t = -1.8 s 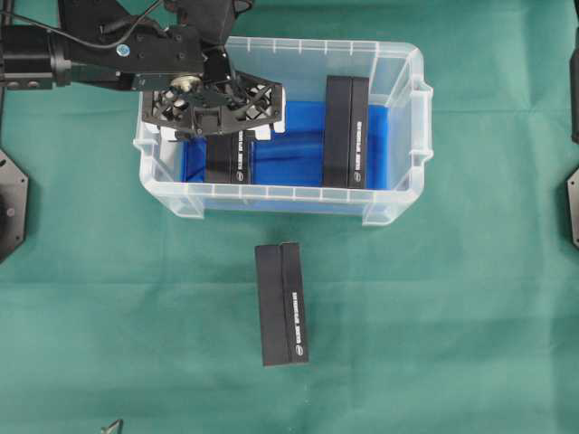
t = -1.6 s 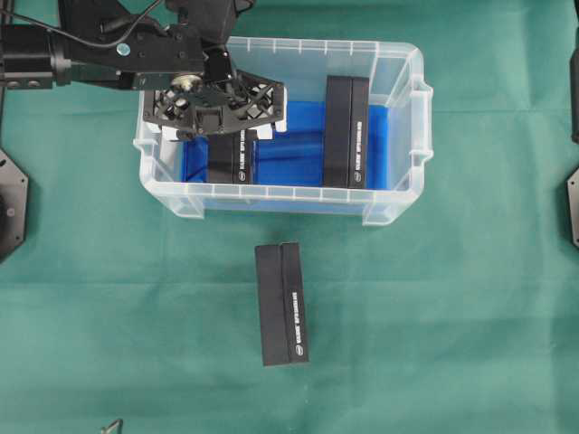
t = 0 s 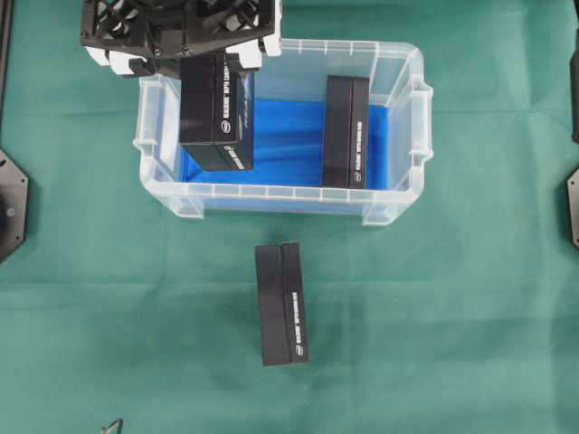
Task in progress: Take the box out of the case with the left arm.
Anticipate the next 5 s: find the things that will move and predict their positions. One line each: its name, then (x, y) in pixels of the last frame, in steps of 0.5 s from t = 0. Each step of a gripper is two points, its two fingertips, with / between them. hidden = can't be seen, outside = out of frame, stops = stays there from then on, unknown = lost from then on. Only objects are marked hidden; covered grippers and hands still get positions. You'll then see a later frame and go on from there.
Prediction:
black RealSense box: (217, 96) (216, 96) (216, 96) (216, 96) (214, 145) (212, 207) (208, 264) (201, 289) (198, 287) (191, 284) (190, 286)
robot's left gripper: (184, 67)/(244, 64) (183, 67)/(242, 65) (183, 67)/(242, 64) (183, 67)/(243, 65) (184, 74)/(244, 72) (187, 145)/(248, 142) (166, 260)/(229, 256) (160, 284)/(223, 280) (158, 281)/(217, 277) (154, 280)/(206, 278) (164, 286)/(211, 285)

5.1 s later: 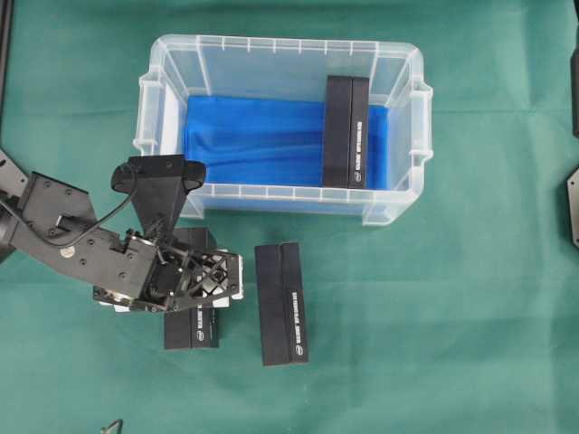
robot's left gripper: (164, 286)/(211, 285) (164, 285)/(210, 287) (155, 285)/(219, 286) (165, 283)/(229, 282) (134, 254)/(209, 249) (131, 251)/(209, 246) (67, 245)/(142, 246) (17, 229)/(89, 230) (22, 196)/(94, 196) (24, 119)/(95, 119) (28, 110)/(99, 111)

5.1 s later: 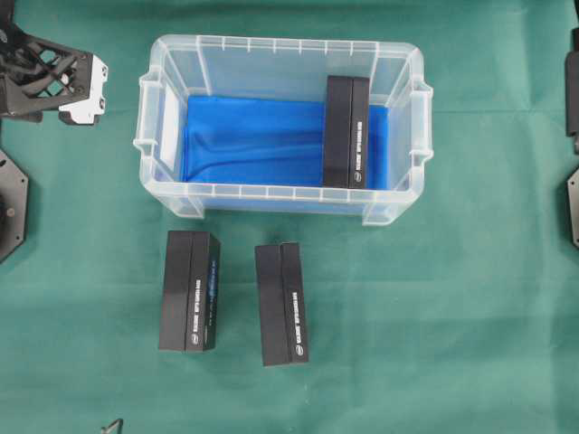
robot's left gripper: (28, 110)/(99, 110) (28, 111)/(99, 112) (73, 103)/(145, 104) (168, 95)/(242, 99) (267, 99)/(340, 104) (328, 117)/(398, 126) (328, 119)/(397, 130) (327, 118)/(397, 128) (327, 118)/(397, 129) (327, 118)/(396, 129) (322, 121)/(391, 131)

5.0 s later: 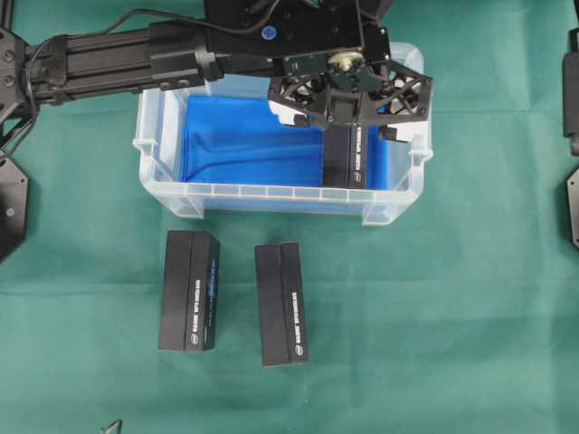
black RealSense box: (346, 133) (346, 133) (346, 133) (348, 133) (344, 133) (344, 133) (343, 133) (345, 132) (354, 122) (371, 109) (366, 101)
robot's left gripper: (322, 121)/(391, 131) (314, 127)/(378, 136) (315, 129)/(378, 137) (318, 130)/(380, 137) (314, 132)/(375, 138) (319, 132)/(371, 137) (327, 133)/(373, 136) (328, 133)/(375, 135) (336, 119)/(387, 120) (346, 90)/(405, 89) (337, 78)/(399, 77)

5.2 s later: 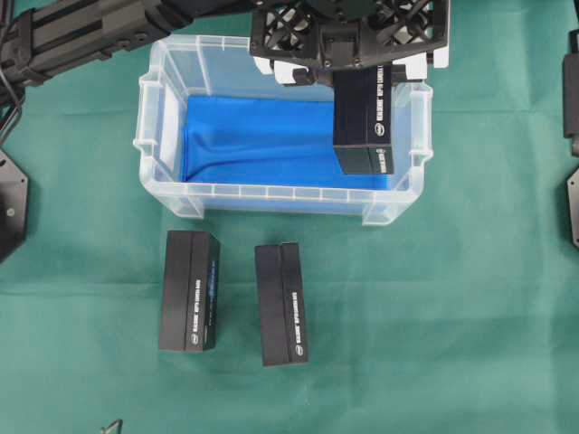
black RealSense box: (364, 99) (364, 99) (364, 99) (365, 109) (372, 169) (377, 257) (369, 276) (362, 289) (357, 295) (350, 303) (347, 310)
robot's left gripper: (338, 78)/(400, 76) (337, 77)/(399, 76) (337, 78)/(399, 76) (337, 79)/(399, 78) (346, 152)/(410, 151) (345, 262)/(410, 262) (340, 289)/(406, 289) (331, 287)/(391, 288) (335, 299)/(387, 299) (330, 306)/(379, 306) (328, 315)/(375, 316)

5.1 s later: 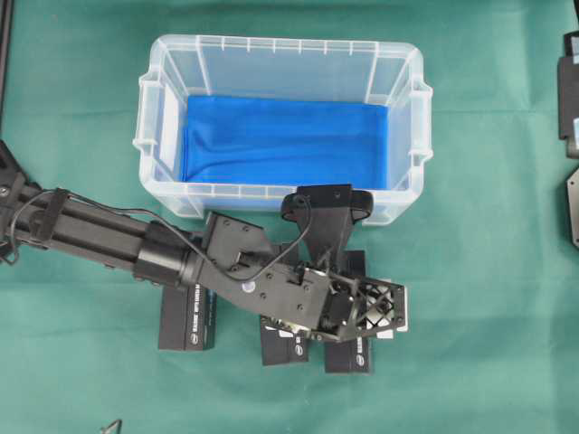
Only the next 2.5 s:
robot's left gripper: (327, 315)/(374, 316) (313, 314)/(375, 314) (315, 307)/(376, 307) (341, 272)/(410, 272) (331, 255)/(404, 254) (299, 261)/(371, 262)

